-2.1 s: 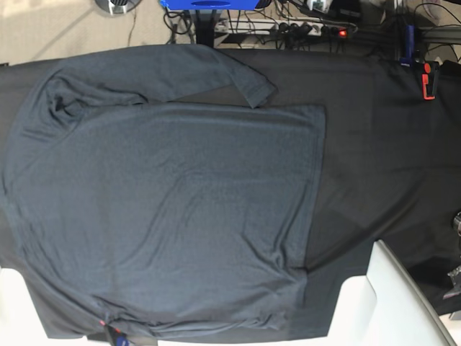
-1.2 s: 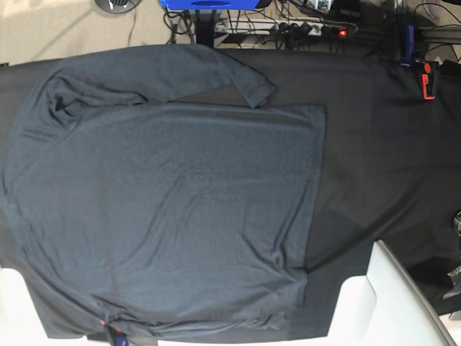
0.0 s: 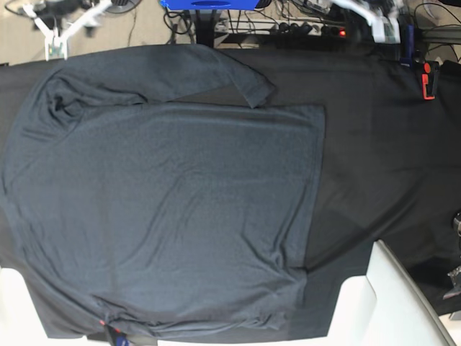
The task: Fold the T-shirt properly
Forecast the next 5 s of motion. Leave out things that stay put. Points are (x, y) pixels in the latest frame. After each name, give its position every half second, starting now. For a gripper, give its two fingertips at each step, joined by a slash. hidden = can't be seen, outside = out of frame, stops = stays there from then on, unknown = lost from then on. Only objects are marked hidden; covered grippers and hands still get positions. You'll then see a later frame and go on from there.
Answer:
dark grey long-sleeved T-shirt: (158, 192) (158, 192) (158, 192) (158, 192) (158, 192) (158, 192) (158, 192) (158, 195) (159, 207) (161, 216) (163, 218)
robot's left gripper: (352, 42)/(352, 42) (341, 81)/(310, 80) (303, 94)/(282, 100) (269, 97)/(248, 101) (261, 96)/(259, 96) (261, 97)/(260, 97) (260, 97)/(259, 97) (259, 101)/(257, 101) (243, 147)/(242, 147) (254, 181)/(252, 181) (256, 215)/(254, 215)
robot's right gripper: (87, 40)/(62, 40) (71, 117)/(37, 104) (58, 120)/(29, 105) (41, 122)/(12, 106) (42, 112)/(28, 101) (35, 111)/(22, 99) (33, 106)/(31, 104) (18, 109)/(18, 109) (15, 133)/(15, 133) (25, 160)/(25, 160) (32, 169)/(32, 168)

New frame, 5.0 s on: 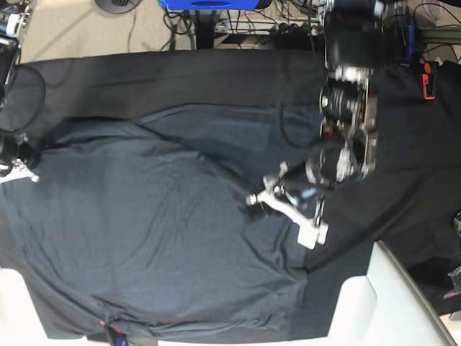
robot's left gripper: (256, 213)/(254, 214) (262, 226)/(258, 228) (303, 213)/(278, 211) (331, 137)/(324, 141) (337, 111)/(318, 123) (335, 109)/(315, 122) (326, 95)/(303, 116) (315, 109)/(292, 131) (332, 110)/(310, 133) (323, 121)/(301, 144) (295, 129)/(290, 134)
robot's right gripper: (33, 168)/(33, 168) (32, 191)/(23, 181) outside (13, 164)/(5, 138) (24, 172)/(16, 153) (18, 160)/(18, 160) (19, 160)/(19, 159) stops

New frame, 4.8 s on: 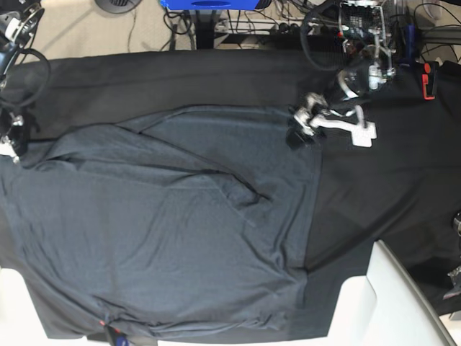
dark grey long-sleeved T-shirt: (164, 219) (164, 221) (165, 214) (166, 207) (168, 196) (171, 190) (172, 190) (171, 198) (171, 202) stops
robot's left gripper: (315, 124)/(295, 146) (298, 141)/(298, 141) (311, 137)/(311, 137) (317, 130)/(316, 130) (320, 103)/(320, 103) (321, 84)/(321, 85) (316, 117)/(315, 118) (312, 144)/(312, 144) (313, 155)/(313, 155) (315, 159)/(314, 159) (313, 162)/(313, 162)
robot's right gripper: (18, 156)/(18, 156) (17, 157)/(17, 156) (8, 153)/(8, 153) (10, 134)/(10, 134) (13, 118)/(12, 117) (9, 110)/(8, 109) (27, 133)/(27, 132) (22, 155)/(22, 154) (26, 159)/(26, 158) (26, 166)/(26, 166) (26, 172)/(20, 160)

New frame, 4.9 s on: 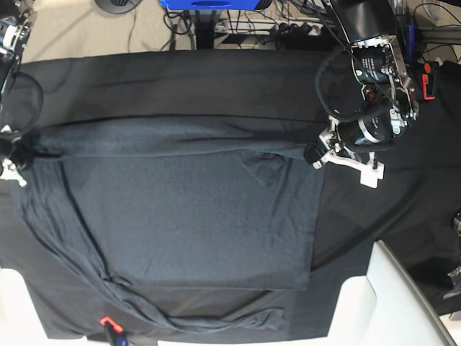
dark grey long-sleeved T-shirt: (171, 205) (171, 204) (172, 204) (172, 204) (172, 204) (172, 204) (172, 204) (172, 204) (172, 204) (176, 192) (180, 178)
robot's left gripper: (312, 162)/(312, 162) (338, 172)/(320, 187) (351, 128)/(321, 146) (376, 107)/(346, 119) (379, 102)/(348, 114) (375, 101)/(346, 114) (358, 114)/(334, 131) (333, 129)/(325, 139) (304, 139)/(304, 140) (342, 131)/(342, 132) (345, 103)/(344, 104)
robot's right gripper: (25, 169)/(21, 162) (11, 201)/outside (10, 150)/(6, 126) (12, 154)/(11, 130) (5, 152)/(5, 137) (13, 142)/(13, 141) (13, 143)/(13, 142) (13, 143)/(13, 142) (13, 143)/(13, 142) outside (4, 124)/(4, 123)

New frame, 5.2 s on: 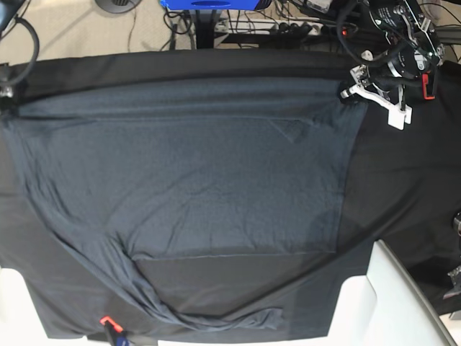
dark grey long-sleeved T-shirt: (181, 173) (182, 165) (183, 160) (182, 159) stops
robot's left gripper: (347, 101)/(346, 101) (346, 91)/(346, 92) (345, 87)/(344, 87) (335, 86)/(334, 86) (341, 83)/(332, 87) (383, 78)/(358, 96) (414, 116)/(389, 134) (403, 128)/(376, 144) (403, 129)/(376, 145) (397, 122)/(370, 139) (394, 120)/(368, 137)
robot's right gripper: (7, 117)/(7, 116) (10, 99)/(10, 98) (10, 92)/(10, 91) (10, 93)/(10, 92) (10, 100)/(9, 87) outside outside (27, 196)/(5, 190) (34, 189)/(16, 183) (21, 189)/(20, 189) (19, 172)/(18, 172)

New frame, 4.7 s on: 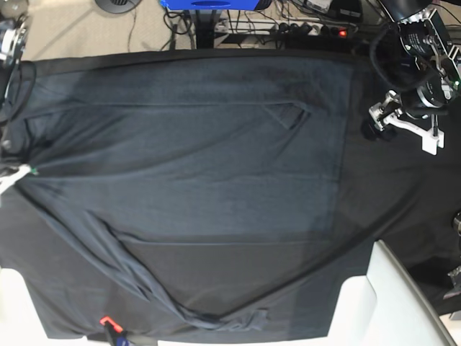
robot's left gripper: (394, 120)/(369, 137) (395, 121)/(369, 138) (395, 121)/(370, 138) (396, 119)/(370, 136) (396, 120)/(370, 137) (396, 120)/(370, 137) (396, 120)/(370, 137) (396, 120)/(370, 137) (395, 120)/(369, 137) (388, 163)/(364, 181) (351, 199)/(327, 219)
robot's right gripper: (15, 185)/(13, 185) (34, 156)/(30, 155) (65, 190)/(41, 190) (65, 186)/(46, 187) (61, 187)/(50, 188) (63, 201)/(44, 202) (55, 193)/(36, 194) (51, 188)/(45, 188) (44, 207)/(43, 207) (39, 214)/(39, 214) (40, 212)/(39, 212)

